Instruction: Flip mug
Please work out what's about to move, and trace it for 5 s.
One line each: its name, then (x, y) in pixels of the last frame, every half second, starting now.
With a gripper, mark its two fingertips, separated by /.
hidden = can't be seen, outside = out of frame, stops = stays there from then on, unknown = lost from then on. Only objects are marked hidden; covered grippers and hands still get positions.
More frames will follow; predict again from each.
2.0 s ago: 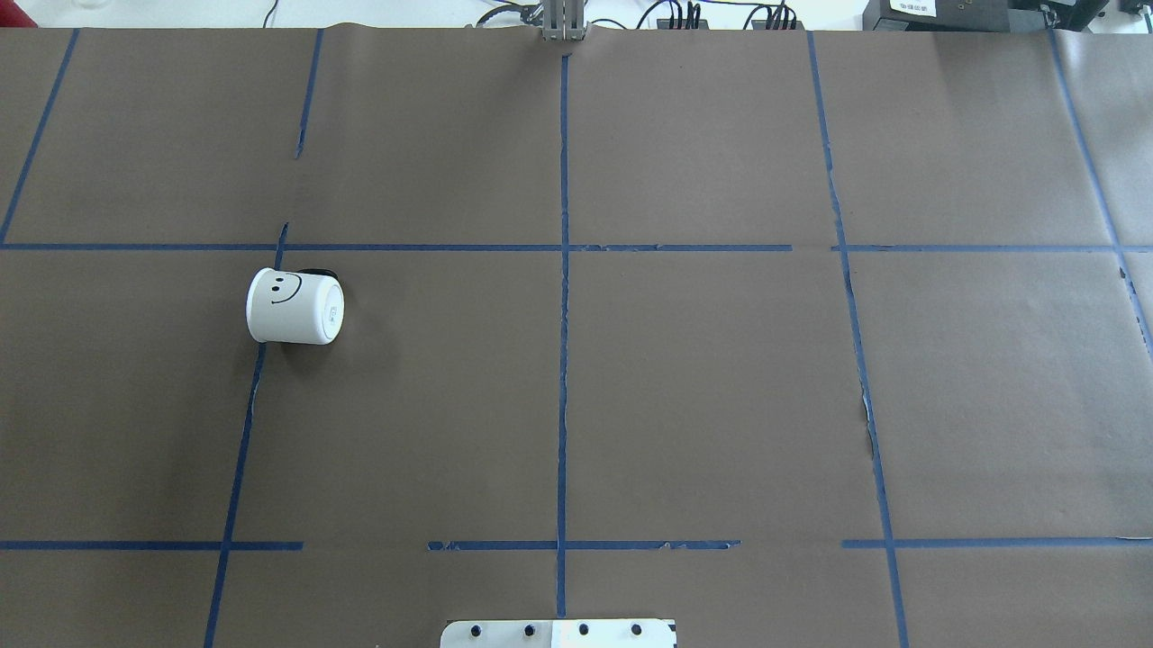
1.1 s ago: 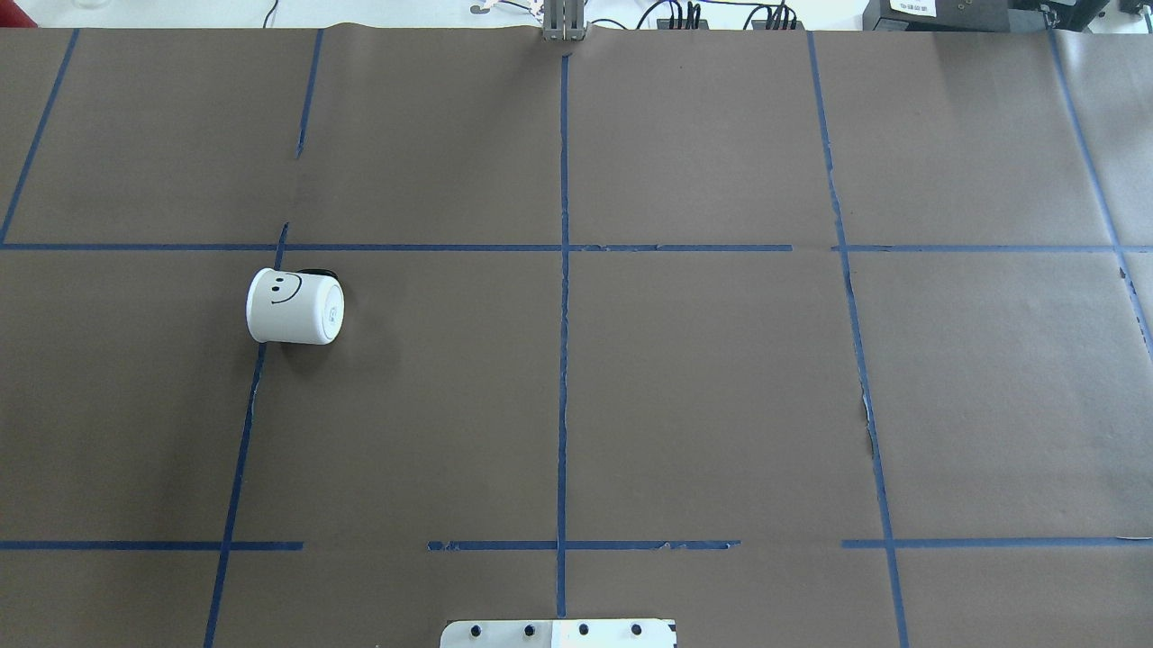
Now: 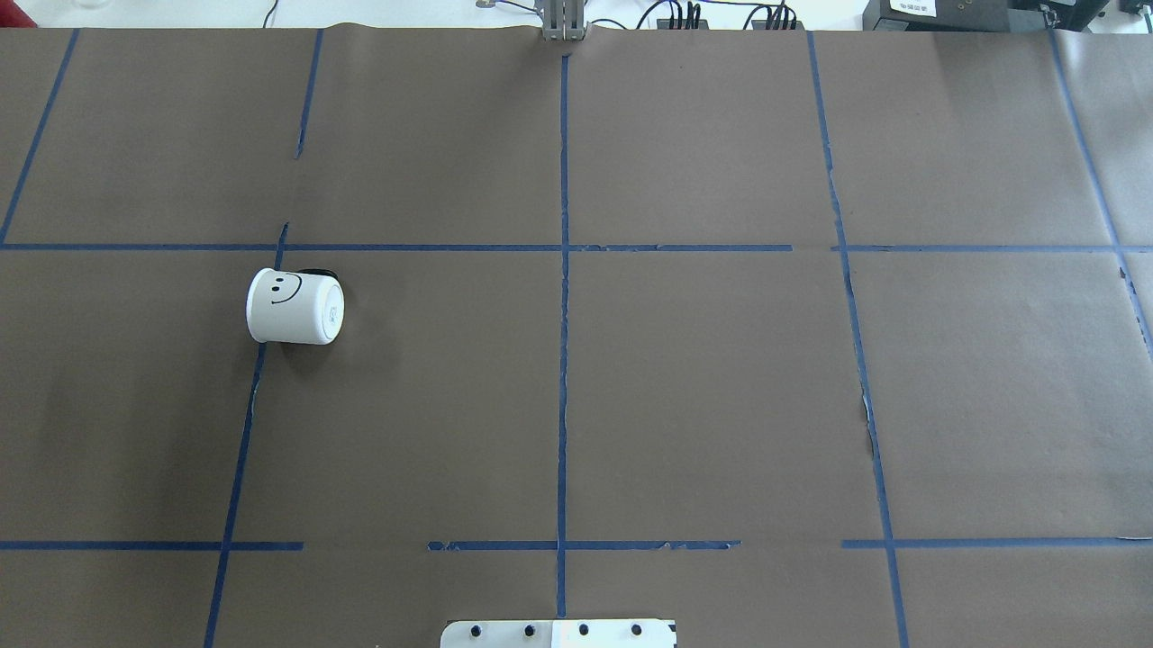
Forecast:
white smiley mug with black handle: (295, 306) (295, 306) (295, 306) (295, 306) (295, 306) (295, 306) (295, 306) (295, 306) (300, 306) (311, 296) (377, 264)
black robot gripper: outside outside outside (187, 224)/(165, 268) (210, 261)/(200, 301) (242, 271)/(236, 301) (268, 275)/(263, 299) (292, 285)/(287, 299) (292, 291)/(287, 300) (301, 277)/(295, 288) (379, 239)/(372, 249)

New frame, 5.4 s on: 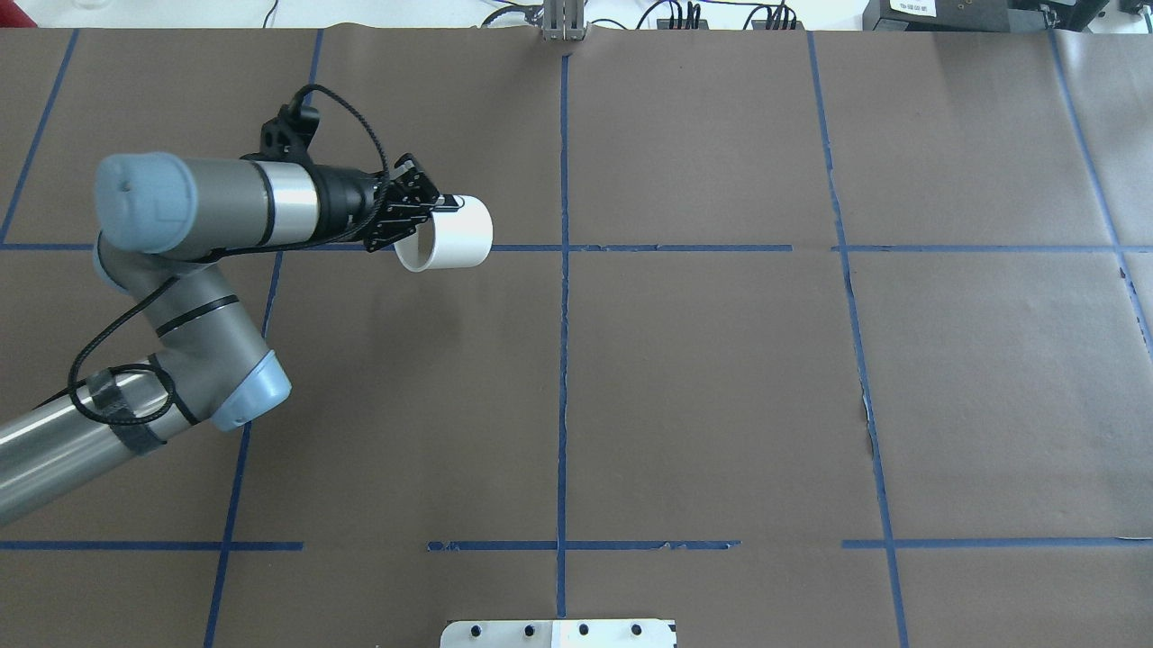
white smiley mug with black handle: (445, 234) (505, 267) (534, 306) (551, 319) stops
black robot gripper: (461, 203)/(452, 212) (521, 241)/(514, 250) (548, 283)/(543, 292) (566, 292)/(560, 303) (572, 288)/(560, 307) (576, 281)/(557, 311) (582, 244)/(558, 278) (493, 146)/(466, 182) (258, 16)/(231, 50) outside outside

